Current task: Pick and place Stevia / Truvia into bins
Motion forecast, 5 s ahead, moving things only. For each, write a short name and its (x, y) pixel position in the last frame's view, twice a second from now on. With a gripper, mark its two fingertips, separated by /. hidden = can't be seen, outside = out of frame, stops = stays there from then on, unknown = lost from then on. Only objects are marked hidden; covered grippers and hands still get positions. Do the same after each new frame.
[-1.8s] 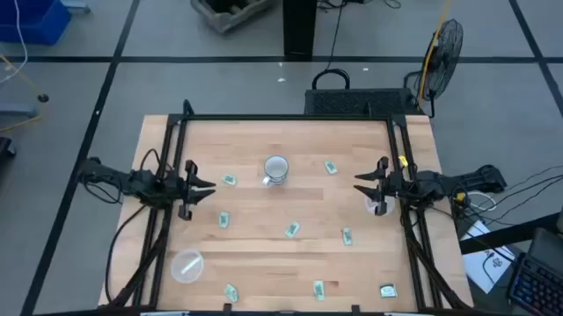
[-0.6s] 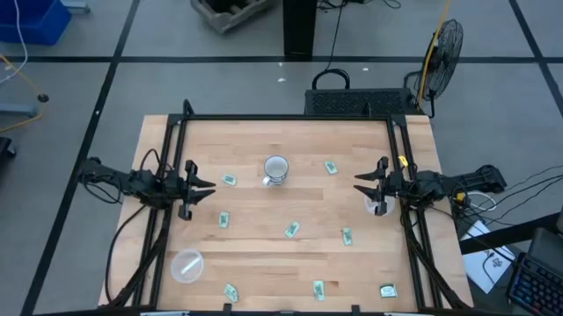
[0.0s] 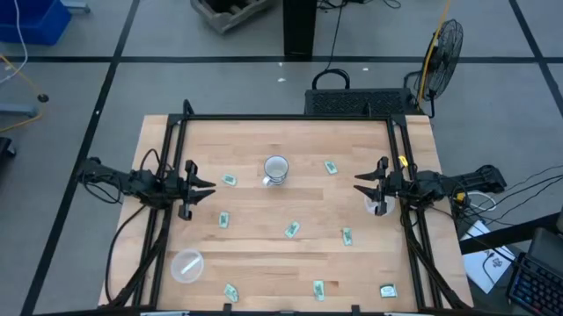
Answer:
robot's left gripper: (216, 186)/(215, 191) (216, 186)/(216, 191) (216, 186)/(216, 191) (216, 186)/(215, 191) (216, 186)/(215, 191) (216, 186)/(215, 192) (216, 186)/(215, 192) (216, 181)/(215, 186) (216, 166)/(217, 168) (219, 169)/(222, 170) (219, 179)/(222, 181)
robot's right gripper: (353, 187)/(354, 179) (353, 187)/(354, 179) (353, 187)/(354, 179) (353, 187)/(354, 179) (353, 187)/(354, 179) (353, 187)/(354, 179) (354, 186)/(354, 178) (355, 184)/(355, 176) (351, 187)/(352, 180) (352, 183)/(353, 175) (348, 176)/(350, 169)

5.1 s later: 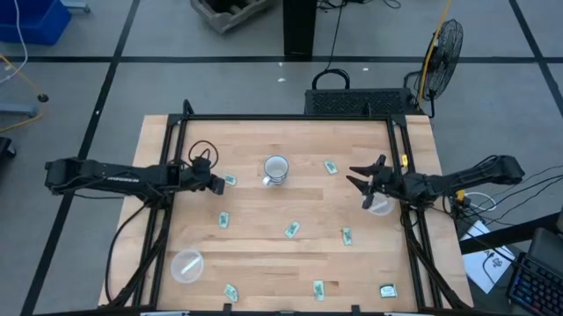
green and white sweetener packet: (229, 180) (230, 180) (230, 180) (230, 181) (230, 190) (217, 224) (195, 266) (189, 268) (190, 267) hidden hidden
robot's left gripper: (218, 178)/(221, 179) (220, 177)/(224, 178) (222, 177)/(225, 178) (223, 178)/(224, 178) (231, 185)/(232, 185) (218, 224)/(218, 224) (198, 262)/(198, 262) (187, 259)/(187, 259) (191, 262)/(191, 262) (189, 258)/(190, 259) (189, 256)/(192, 260)
robot's right gripper: (347, 174)/(350, 167) (345, 171)/(348, 164) (343, 163)/(348, 158) stops

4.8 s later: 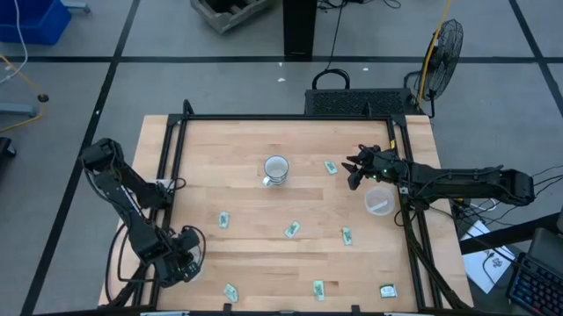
robot's left gripper: (188, 256)/(191, 260) (191, 261)/(194, 264) (216, 227)/(217, 232) (225, 195)/(227, 199) stops
robot's right gripper: (342, 162)/(346, 157) (342, 162)/(346, 157) (336, 171)/(339, 165) (329, 176)/(331, 169) (327, 176)/(329, 169) (329, 173)/(331, 166) (331, 166)/(332, 165) (328, 161)/(328, 161) (343, 187)/(343, 187) (373, 198)/(373, 198) (372, 204)/(372, 204)

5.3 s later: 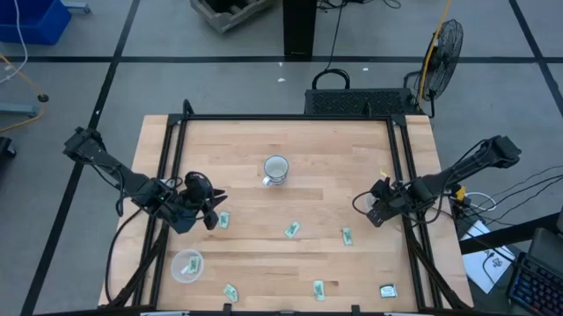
robot's left gripper: (225, 191)/(228, 196) (225, 191)/(228, 196) (225, 191)/(228, 195) (225, 199)/(228, 202) (218, 210)/(222, 212) (218, 213)/(221, 216) (220, 214)/(223, 216) (222, 218)/(222, 219) (202, 246)/(202, 246) (189, 264)/(189, 264) (193, 263)/(194, 263)
robot's right gripper: (373, 206)/(373, 206) (372, 213)/(374, 211) (358, 196)/(359, 195) (341, 187)/(342, 185) stops

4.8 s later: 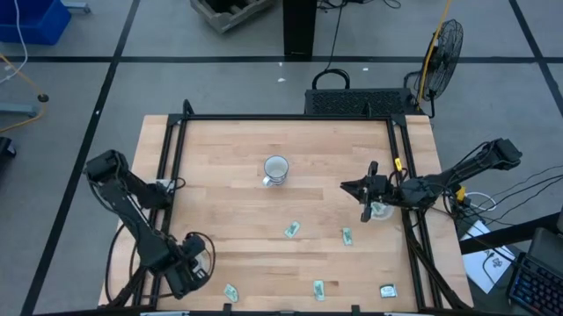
robot's left gripper: (191, 263)/(191, 264) (198, 267)/(199, 267) (192, 261)/(193, 262) (184, 264)/(187, 267) (208, 246)/(208, 246) (225, 209)/(226, 210) (228, 198)/(229, 199) stops
robot's right gripper: (342, 185)/(342, 183) (342, 184)/(342, 183) (342, 184)/(342, 183) (342, 186)/(342, 184) (339, 204)/(339, 195) (334, 219)/(332, 210) (346, 234)/(345, 225) (345, 233)/(345, 225) (345, 228)/(344, 226) (341, 228)/(341, 228) (343, 220)/(343, 220)

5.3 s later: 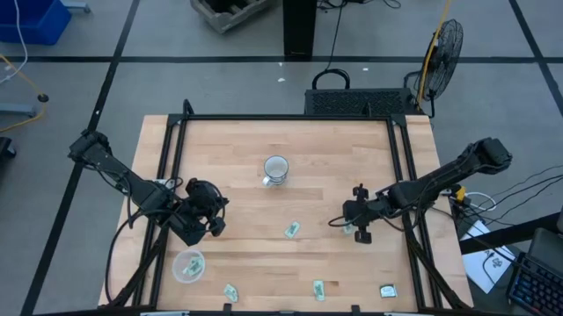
robot's right gripper: (346, 220)/(346, 220) (359, 207)/(359, 207) (354, 218)/(354, 217) (356, 222)/(355, 215) (363, 222)/(361, 215) (362, 218)/(360, 212) (354, 216)/(353, 216) (366, 201)/(366, 201) (380, 209)/(380, 209) (381, 210)/(382, 208) (374, 209)/(375, 205)

